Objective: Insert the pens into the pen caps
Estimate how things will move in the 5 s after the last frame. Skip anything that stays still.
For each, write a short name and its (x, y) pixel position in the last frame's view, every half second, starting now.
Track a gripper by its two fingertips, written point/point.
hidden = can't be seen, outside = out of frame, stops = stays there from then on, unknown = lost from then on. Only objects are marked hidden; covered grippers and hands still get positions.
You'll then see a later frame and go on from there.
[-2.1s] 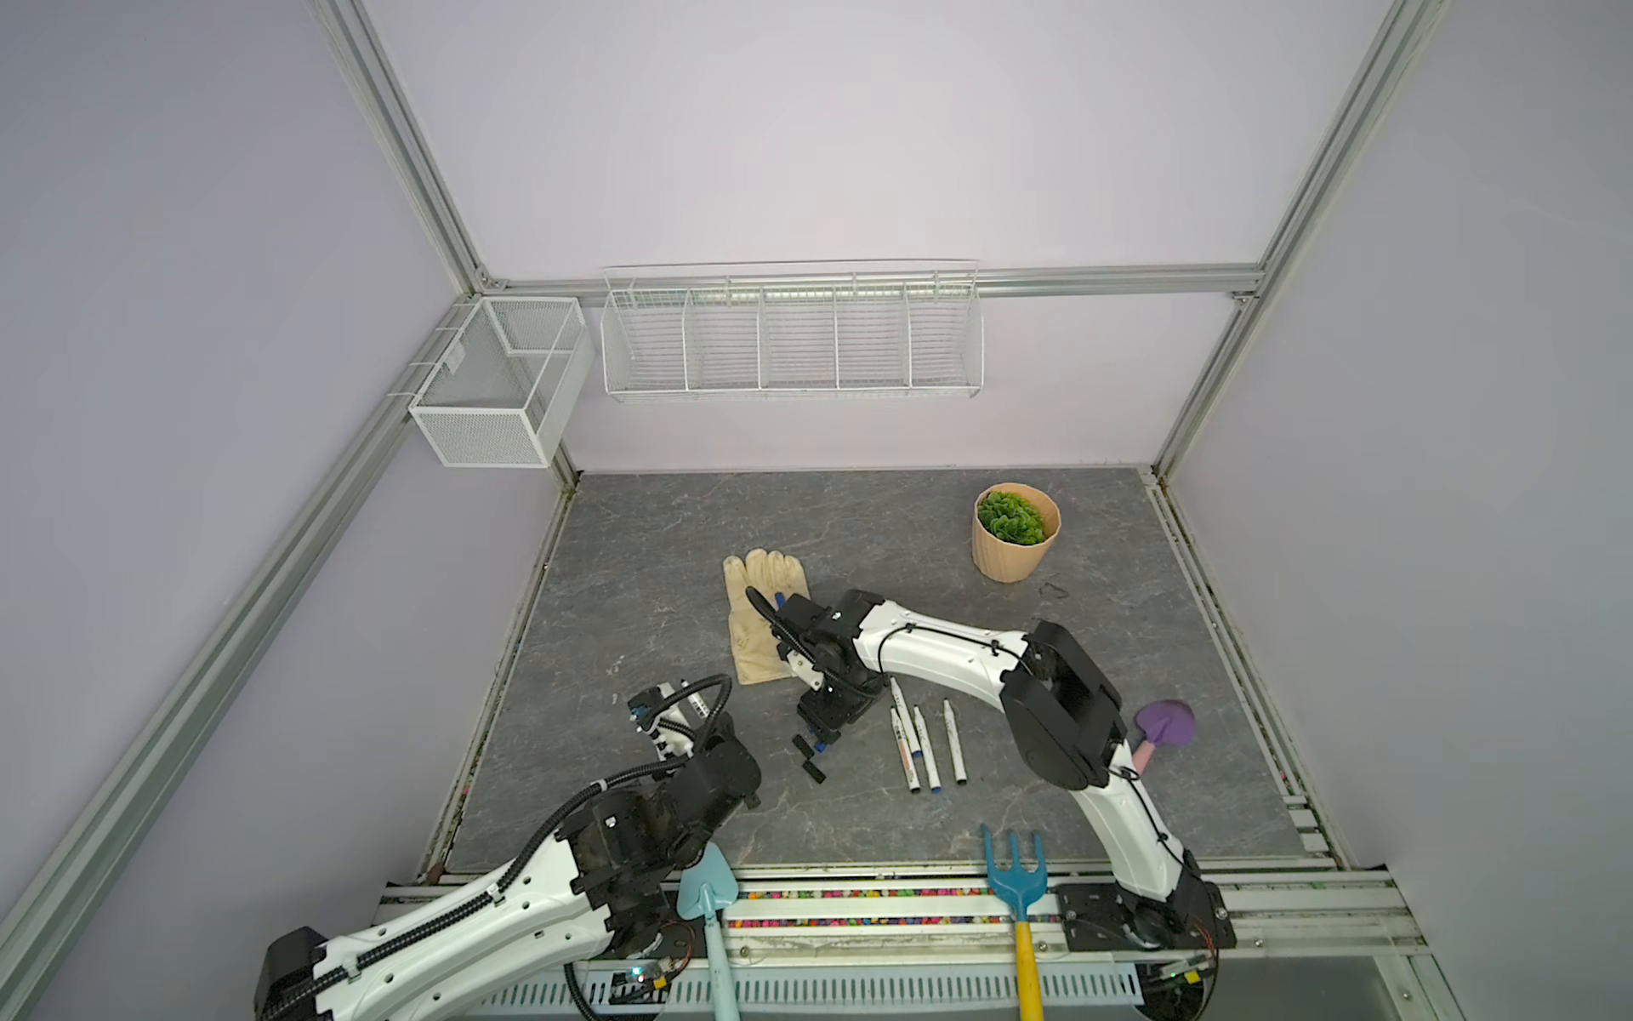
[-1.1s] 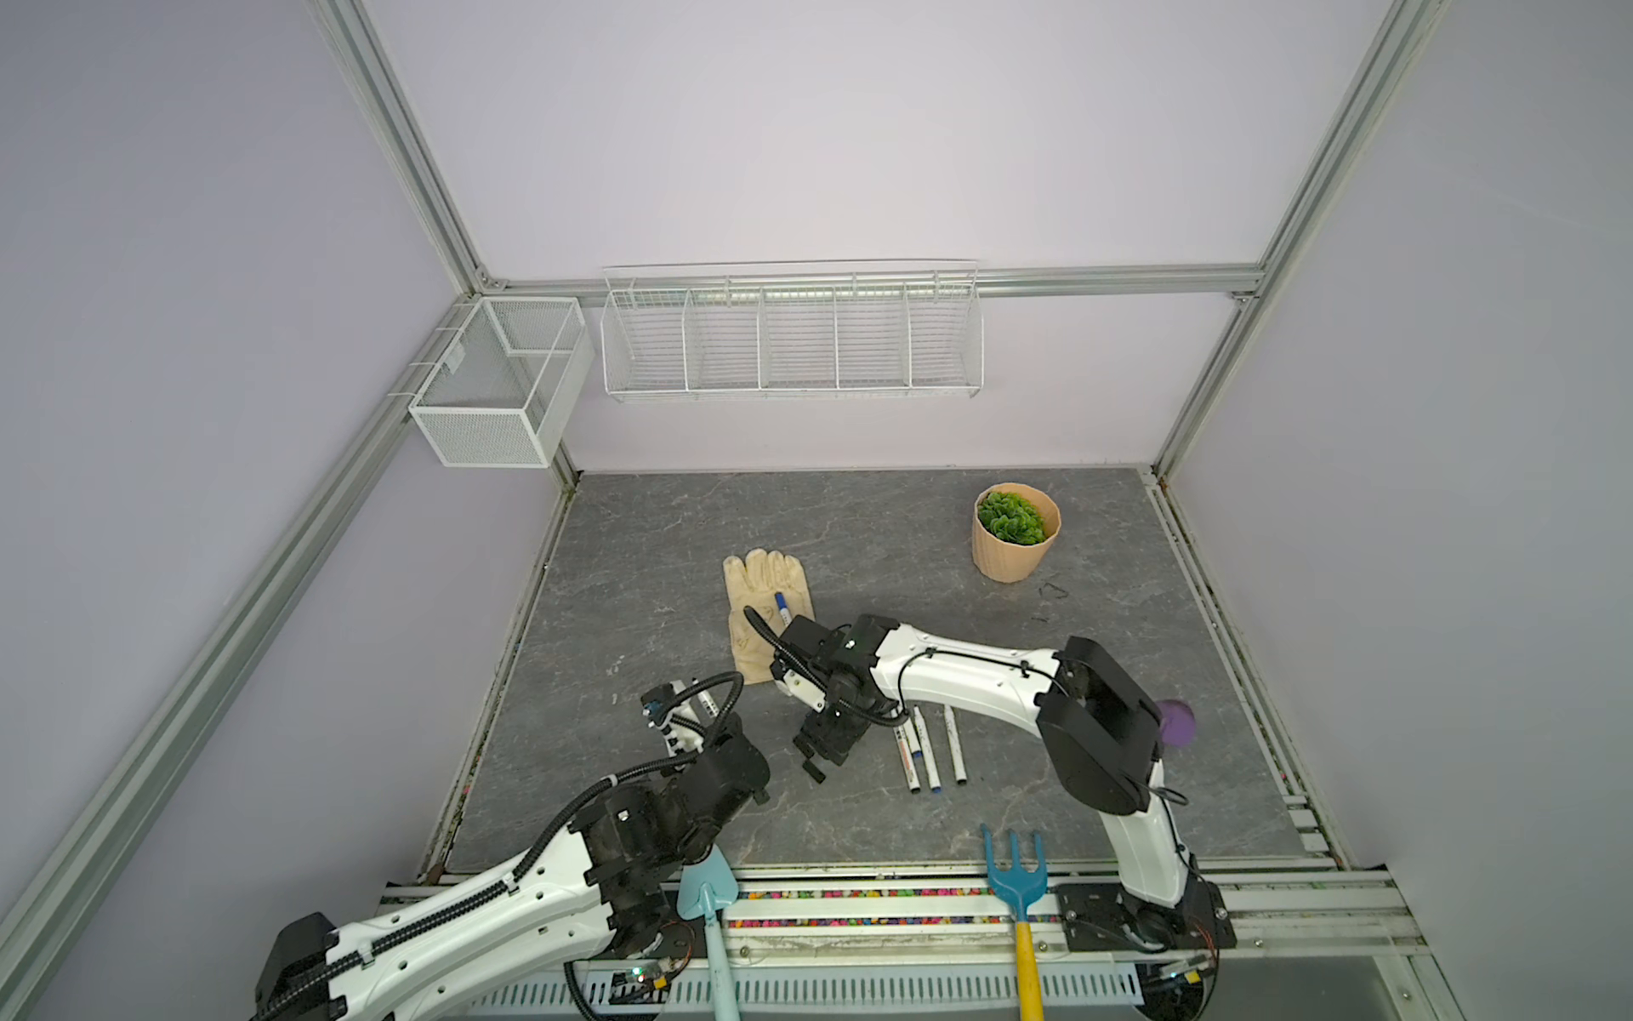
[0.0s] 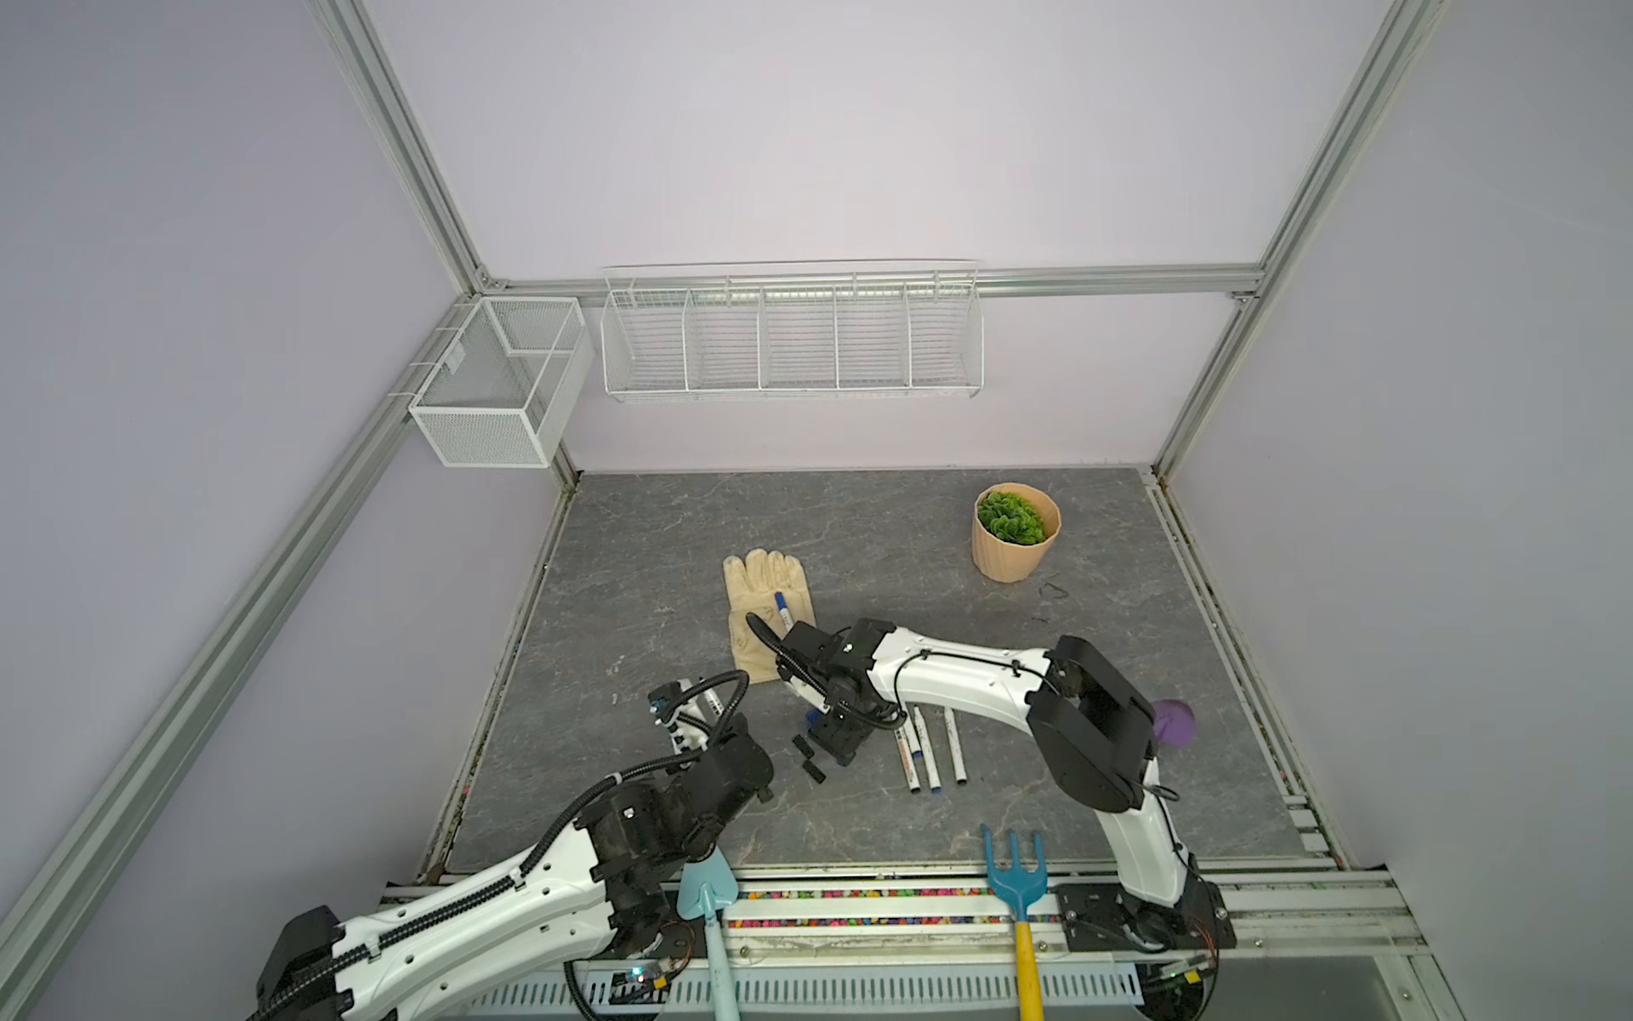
white marker pen: (725, 722) (725, 722) (726, 721) (729, 720) (729, 718) (728, 717) (727, 715) (782, 706) (840, 696) (867, 692) (867, 692)
blue pen cap: (832, 748) hidden hidden hidden hidden hidden hidden hidden (875, 636) stops
left gripper: (727, 738)/(740, 733) (727, 738)/(740, 733) (729, 737)/(742, 732) (732, 735)/(744, 730) (732, 734)/(744, 729) (731, 732)/(743, 727) (730, 730)/(743, 725) (787, 720)/(796, 721) (849, 709)/(853, 717) (878, 704)/(880, 715) (878, 704)/(880, 715)
right gripper: (827, 748)/(845, 761) (850, 758)/(865, 771) (863, 764)/(878, 777) (871, 769)/(886, 782) (870, 772)/(885, 784) (866, 772)/(882, 784) (863, 773)/(878, 784) (867, 720)/(877, 730) (873, 662)/(876, 673) (874, 635)/(874, 645) (871, 633)/(871, 644)

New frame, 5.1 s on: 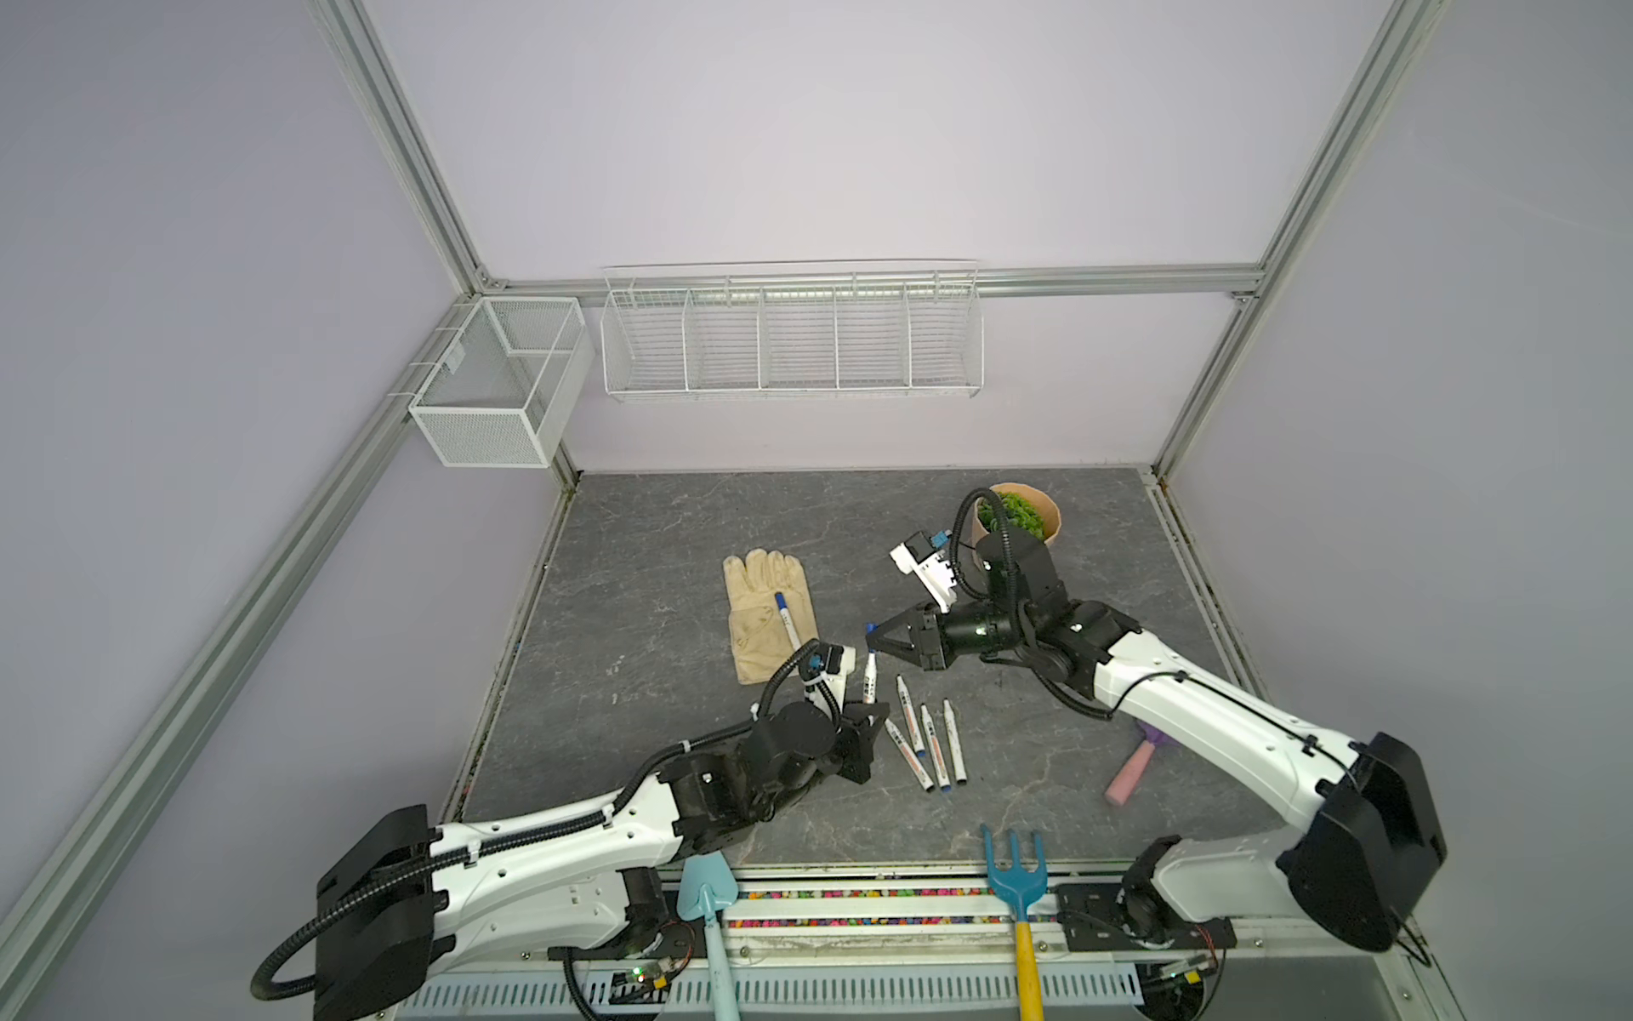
blue pen cap: (870, 633) (865, 641) (866, 636) (867, 631) (873, 626) (871, 632) (870, 641) (870, 654) (872, 664) stops

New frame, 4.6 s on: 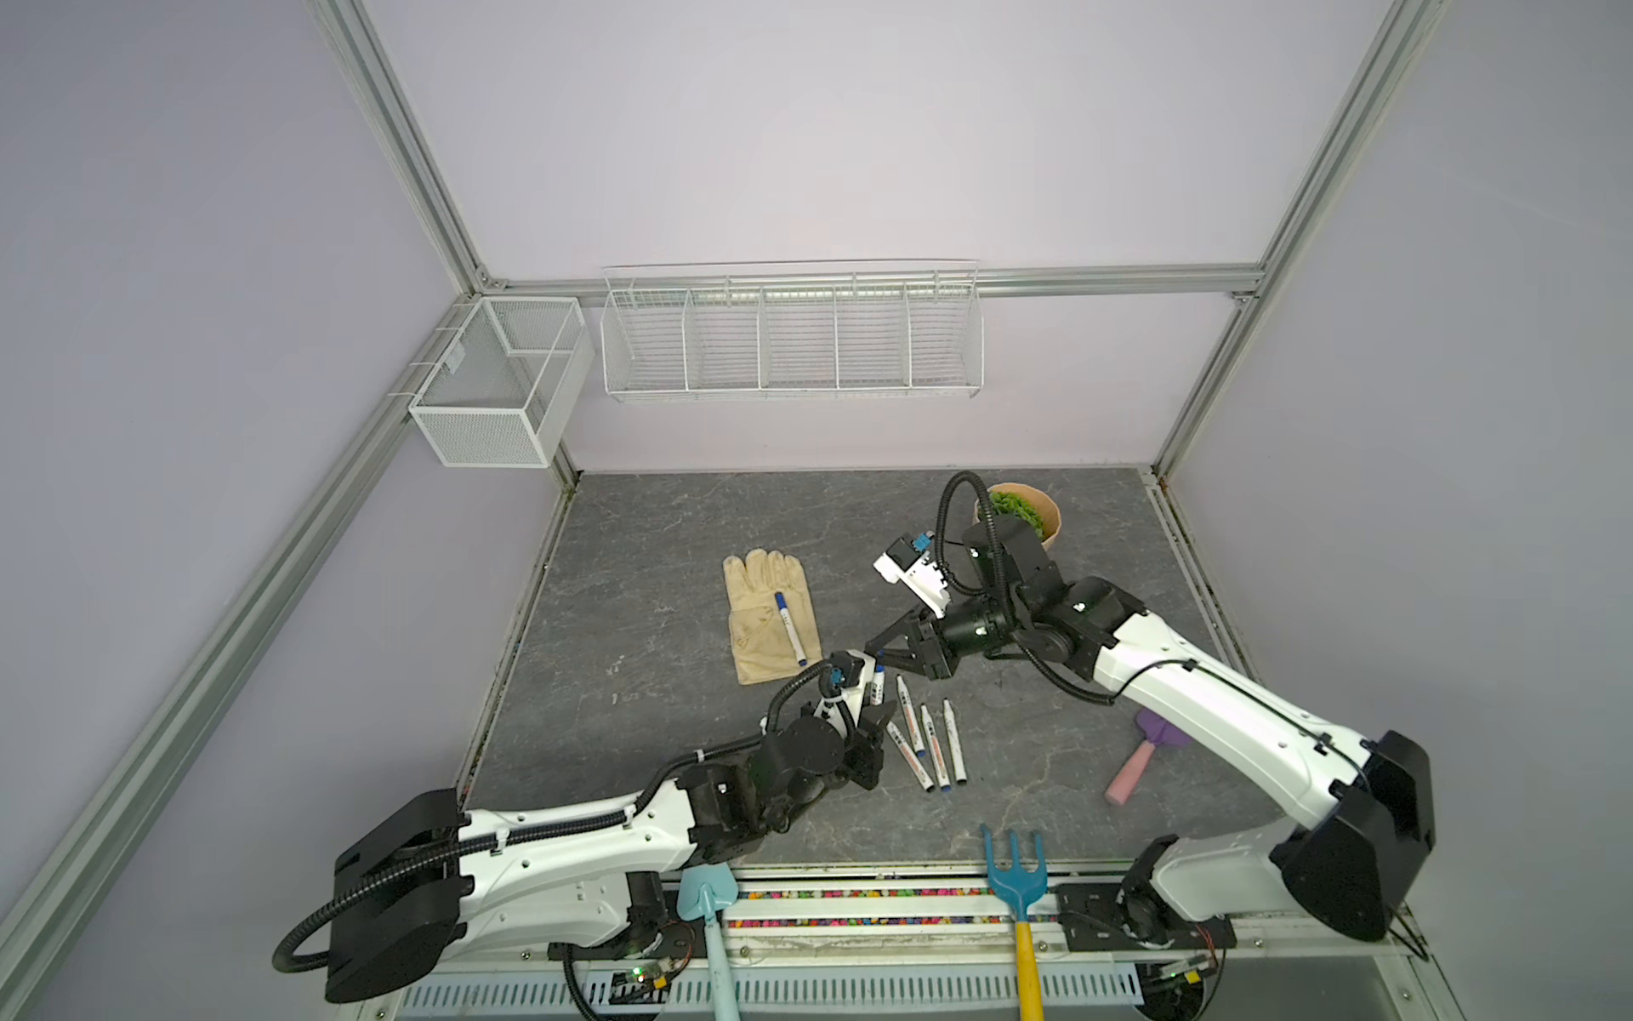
white marker pen: (875, 702) (878, 704) (880, 706) (883, 707) (884, 706) (884, 704) (880, 709) (878, 723) (875, 735) stops
blue pen cap: (878, 666) (883, 671) (887, 671) (890, 671) (893, 671) (894, 671) (892, 674) (894, 686) (896, 699) stops
left gripper: (885, 707)/(888, 717) (888, 710)/(890, 720) (892, 710)/(894, 720) (896, 710)/(898, 720) (898, 711)/(899, 721) (899, 710)/(899, 720) (894, 714)/(894, 724) (890, 725)/(890, 735) (886, 736)/(886, 746) (881, 742)/(881, 752) (878, 747)/(876, 757)
right gripper: (865, 643)/(870, 656) (870, 646)/(878, 661) (875, 647)/(884, 662) (880, 648)/(890, 664) (887, 651)/(896, 667) (889, 651)/(897, 669) (888, 655)/(894, 670) (892, 668)/(898, 680) (894, 682)/(901, 694) (895, 690)/(902, 701) (896, 697)/(903, 708)

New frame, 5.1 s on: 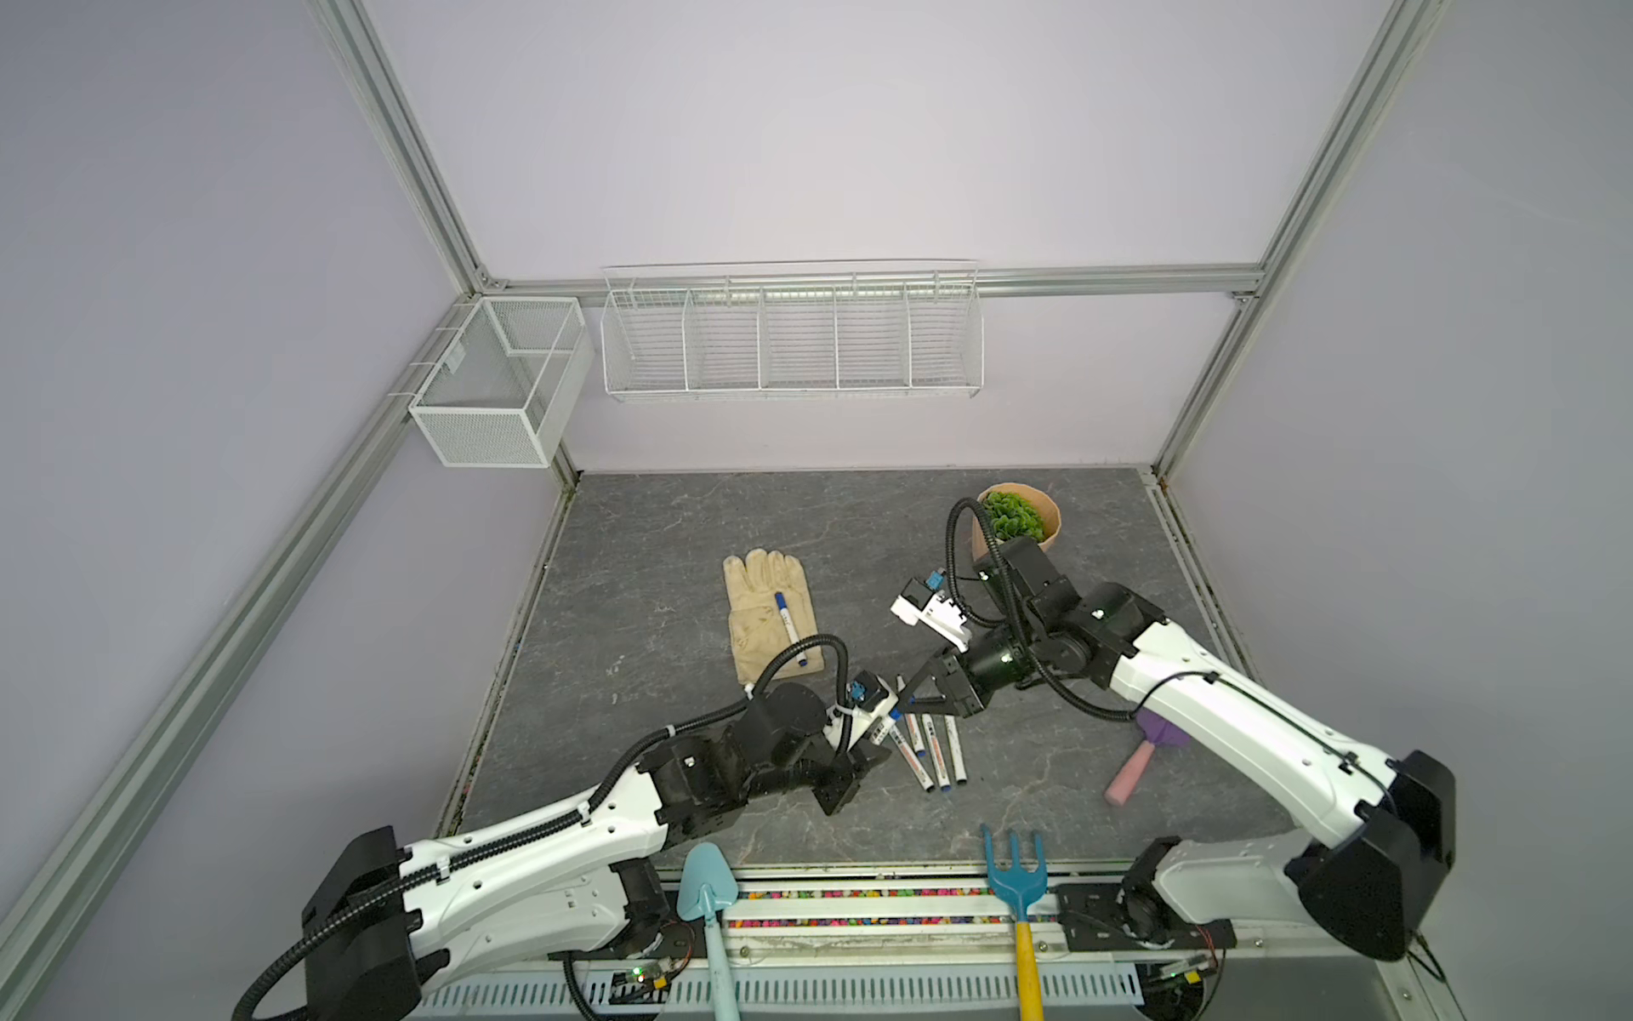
white marker pen: (870, 743) (867, 743) (867, 735) (873, 720) (887, 714) (900, 708) (904, 706) (906, 705) (891, 678) (872, 633) (785, 627)
blue pen cap: (898, 710) (896, 712) (894, 703) (896, 684) (900, 675) (905, 666) (907, 665) (908, 666) (888, 640) (854, 600) (775, 599)
left gripper: (878, 748)/(875, 758) (870, 753)/(870, 763) (872, 743)/(872, 754) (880, 725)/(880, 735) (898, 711)/(898, 721) (915, 697)/(915, 707) (919, 697)/(919, 708) (919, 701)/(919, 711) (902, 673)/(904, 684) (888, 631)/(893, 642) (800, 634)/(803, 644)
right gripper: (896, 699)/(903, 710) (893, 702)/(901, 717) (890, 692)/(899, 708) (893, 674)/(901, 689) (901, 655)/(907, 672) (909, 637)/(912, 654) (906, 633)/(910, 650) (899, 633)/(907, 649) (904, 684)/(910, 695) (920, 699)/(925, 709) (930, 678)/(935, 688)

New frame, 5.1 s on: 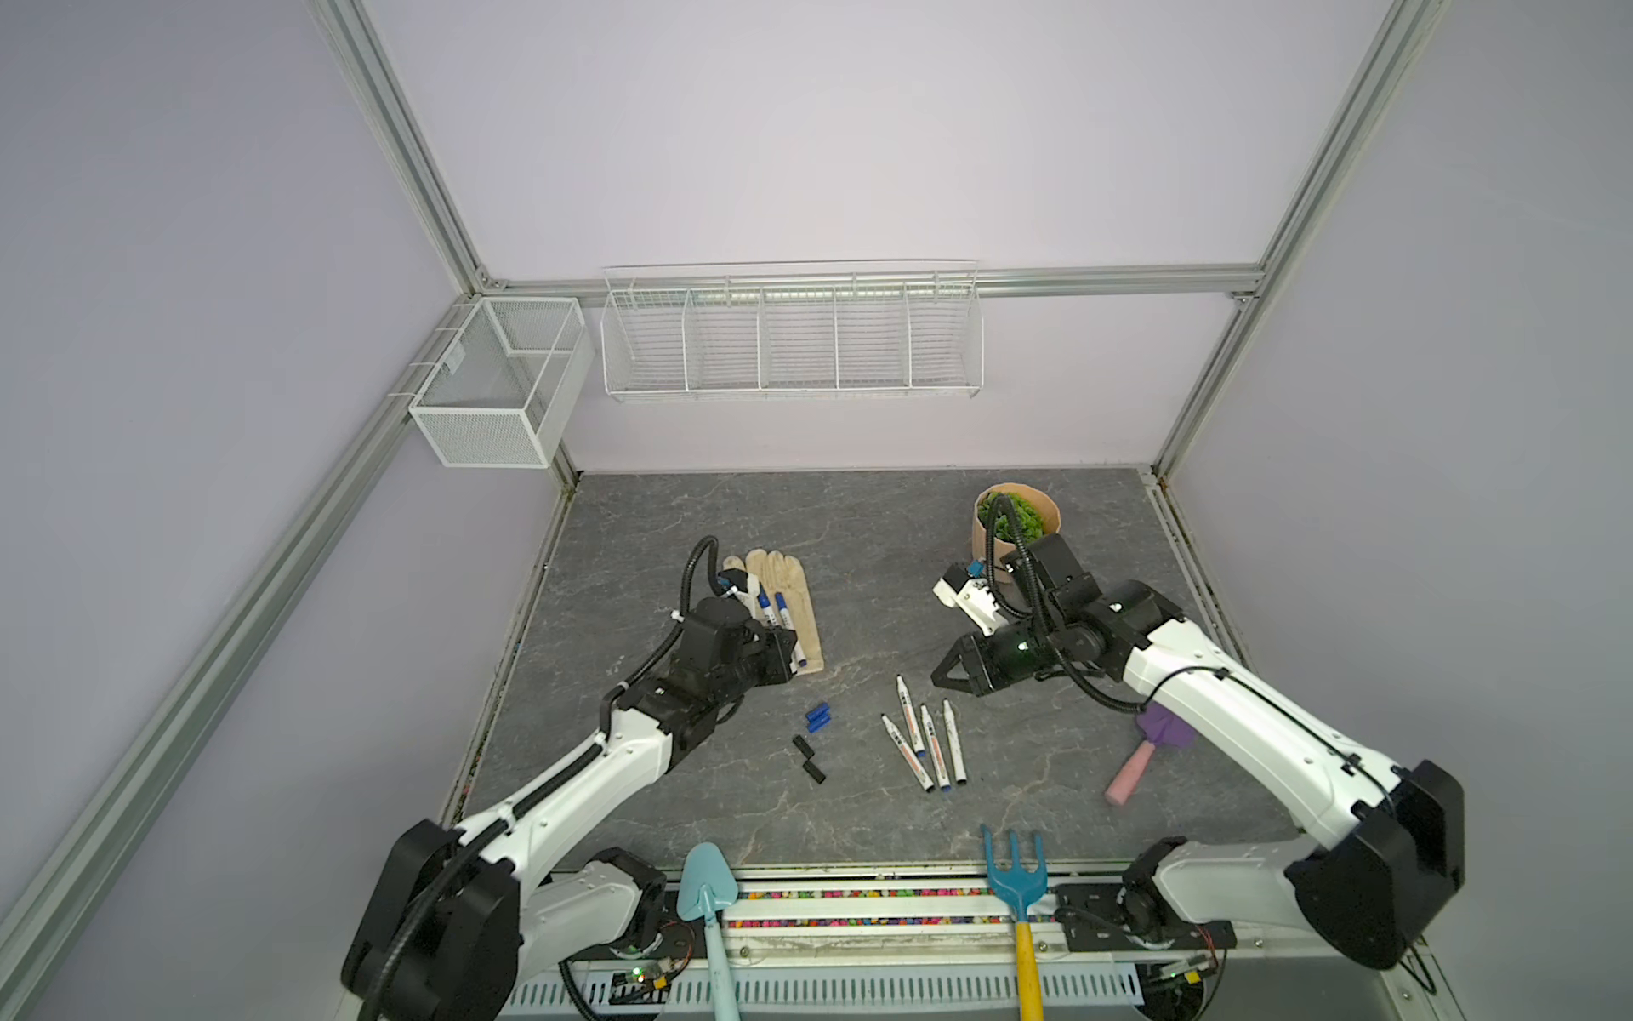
white marker pen: (771, 628) (773, 636) (771, 641) (771, 641) (780, 648) (793, 653) (800, 657) (801, 654) (799, 618) (793, 628) (785, 632)
blue pen cap: (763, 600) hidden hidden (766, 605) (772, 607) (780, 609) (784, 611) (787, 608) (793, 577) (783, 591) (777, 602)
left gripper: (786, 636)/(788, 646) (778, 636)/(781, 646) (776, 641)/(778, 651) (774, 641)/(776, 651) (792, 652)/(792, 663) (807, 660)/(807, 670) (815, 664)/(815, 674) (816, 665)/(814, 678) (809, 679)/(796, 707) (754, 685)/(749, 718) (745, 694)/(742, 728)
right gripper: (931, 674)/(936, 684) (934, 674)/(939, 684) (936, 671)/(942, 682) (934, 671)/(939, 682) (884, 643)/(887, 653) (828, 639)/(830, 651) (796, 637)/(799, 650) (788, 631)/(791, 644) (788, 600)/(791, 610) stops

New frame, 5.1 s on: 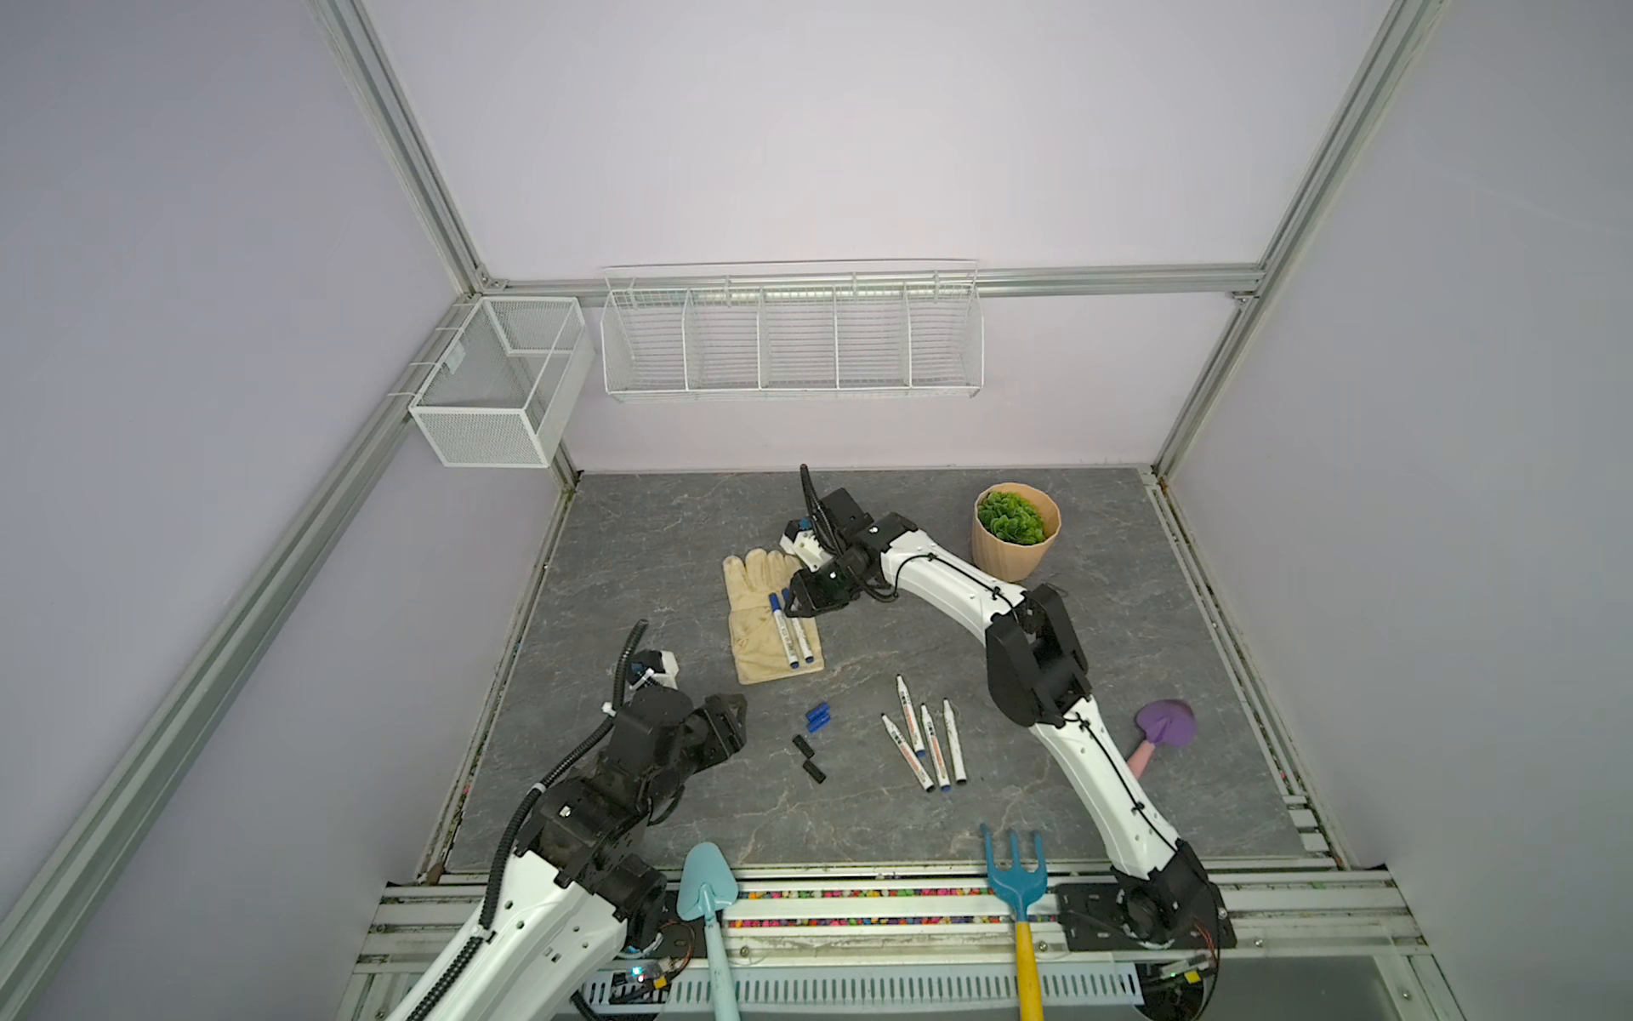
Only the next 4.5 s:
white marker pen: (906, 753) (906, 753) (906, 753) (906, 753) (893, 736) (850, 665) (840, 661) (840, 661) (837, 661) (746, 692)
left gripper: (743, 697)/(740, 730) (758, 704)/(760, 736) (773, 710)/(779, 742) (788, 717)/(799, 748) (794, 715)/(803, 747) (824, 705)/(825, 741) (861, 692)/(849, 726) (855, 666)/(845, 692) (852, 669)/(850, 682) (757, 714)/(766, 714)
right gripper: (783, 597)/(796, 618) (819, 645)/(834, 660) (855, 693)/(873, 703) (890, 740)/(911, 745) (876, 720)/(887, 728) (835, 641)/(840, 651) (829, 640)/(831, 650) (827, 636)/(829, 646) (829, 630)/(832, 648) (811, 703)/(826, 721)

